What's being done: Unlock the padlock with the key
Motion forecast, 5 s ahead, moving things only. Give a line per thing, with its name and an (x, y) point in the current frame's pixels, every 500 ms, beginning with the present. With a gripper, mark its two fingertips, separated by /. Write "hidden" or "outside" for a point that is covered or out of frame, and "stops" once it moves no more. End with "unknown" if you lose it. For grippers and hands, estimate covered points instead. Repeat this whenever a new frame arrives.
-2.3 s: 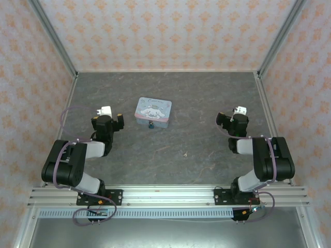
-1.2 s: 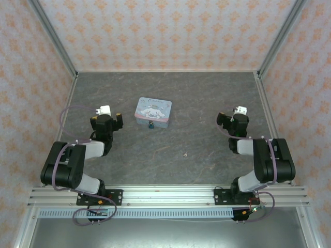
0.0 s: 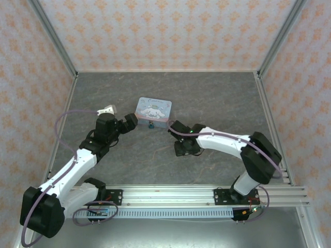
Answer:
robot's left gripper: (118, 123)/(133, 116) (116, 124)/(132, 118) (115, 123)/(132, 117) (114, 123)/(131, 116) (117, 121)/(133, 115) (138, 113)/(148, 113) (158, 120)/(163, 123) (170, 127)/(173, 130) (172, 127)/(174, 129) stops
robot's right gripper: (180, 151)/(189, 150) (181, 155)/(188, 153) (182, 155)/(187, 154) (184, 153)/(184, 153) (186, 149)/(186, 149) (179, 134)/(179, 134) (174, 135)/(174, 135) (173, 135)/(173, 135) (172, 135)/(172, 135) (172, 134)/(172, 134) (172, 131)/(172, 131)

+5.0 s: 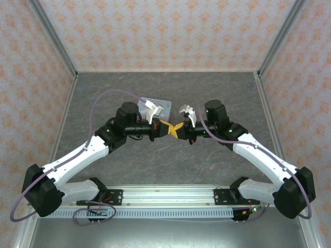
small silver key: hidden (170, 130) hidden hidden hidden hidden hidden hidden hidden (159, 121) (161, 112)
robot's left gripper: (173, 127)/(173, 128) (171, 125)/(171, 125) (166, 117)/(166, 117) (149, 113)/(149, 113) (148, 124)/(148, 124) (147, 127)/(147, 127) (147, 128)/(147, 128) (148, 127)/(148, 127) (147, 127)/(147, 127) (132, 121)/(146, 112) (131, 129)/(147, 126)
robot's right gripper: (172, 131)/(172, 131) (173, 134)/(176, 129) (178, 130)/(183, 124) (175, 134)/(181, 125) (162, 133)/(168, 124) (153, 135)/(158, 127) (153, 132)/(155, 128) (153, 131)/(154, 129) (153, 130)/(153, 130) (168, 122)/(168, 122) (162, 108)/(162, 108)

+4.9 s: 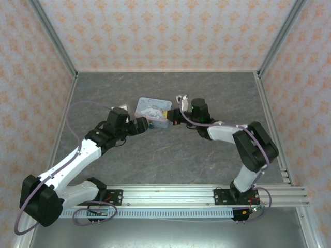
light blue cartoon tin box: (153, 112) (153, 112) (153, 112) (155, 114) (156, 115) (156, 115) (157, 115) (158, 116) (160, 117) stops
small silver key: (162, 114) (156, 105) (156, 109) (159, 112) (159, 113) (159, 113) (160, 113) (161, 114) (168, 119) (169, 132) (167, 136)
robot's left gripper: (129, 127)/(145, 122) (137, 129)/(151, 127) (138, 129)/(152, 127) (142, 130)/(153, 130) (143, 130)/(154, 132) (148, 127)/(157, 129) (152, 128)/(157, 129) (154, 129)/(157, 129) (156, 130)/(159, 131) (157, 128)/(160, 128) (160, 129)/(163, 128)
robot's right gripper: (165, 113)/(165, 113) (159, 106)/(159, 106) (160, 110)/(160, 110) (162, 115)/(162, 115) (162, 115)/(162, 115) (162, 114)/(162, 114) (162, 114)/(162, 114) (164, 115)/(164, 115) (171, 117)/(171, 117) (175, 139)/(175, 139) (169, 139)/(169, 139)

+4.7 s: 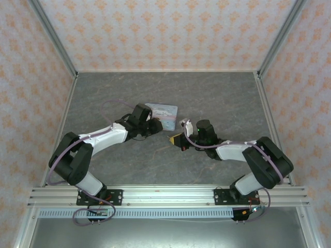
light blue cartoon tin box: (161, 117) (162, 118) (162, 119) (162, 119) (162, 119) (162, 119) (162, 118) (163, 119) (163, 119) (165, 121) (166, 121)
small silver key: (169, 137) (165, 135) (164, 134) (164, 133) (164, 133) (164, 132) (164, 131) (164, 132) (165, 132) (170, 135) (170, 135)
robot's right gripper: (171, 139)/(171, 139) (168, 137)/(168, 137) (167, 135)/(167, 135) (167, 134)/(167, 134) (167, 133)/(167, 133) (167, 132)/(167, 132) (167, 133)/(167, 133) (167, 133)/(167, 133) (168, 133)/(168, 133) (173, 137)/(173, 137) (173, 136)/(173, 136)

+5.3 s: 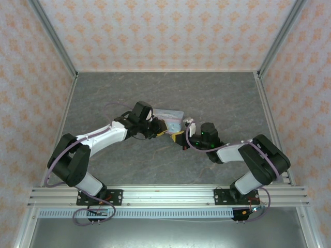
light blue cartoon tin box: (167, 121) (165, 121) (165, 121) (164, 121) (163, 119) stops
small silver key: (170, 134) (168, 133) (168, 133) (166, 132) stops
robot's right gripper: (173, 136)/(173, 136) (171, 134)/(171, 134) (170, 134)/(170, 134) (170, 133)/(170, 133) (167, 131)/(167, 131) (165, 128)/(166, 127) (176, 135)/(181, 131) (178, 136)/(184, 130) (173, 139)/(179, 133) (169, 131)/(174, 127) (165, 131)/(168, 128)

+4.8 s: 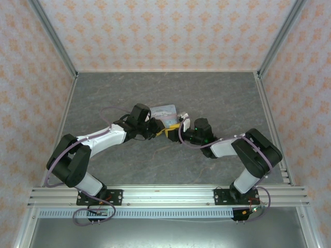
small silver key: (164, 131) (165, 131) (164, 132) (161, 136) (159, 138) (161, 139) (162, 139) stops
robot's left gripper: (163, 130)/(165, 129) (163, 130)/(165, 128) (163, 130)/(165, 128) (152, 131)/(159, 125) (146, 138)/(150, 130) (154, 137)/(157, 131) (158, 139)/(160, 135) stops
robot's right gripper: (166, 131)/(169, 128) (165, 131)/(167, 130) (166, 131)/(166, 131) (163, 135)/(163, 135) (161, 140)/(161, 140) (163, 140)/(163, 140) (163, 141)/(163, 141) (162, 138)/(164, 139) (170, 135)/(177, 134) (170, 146)/(176, 135) (168, 147)/(172, 137)

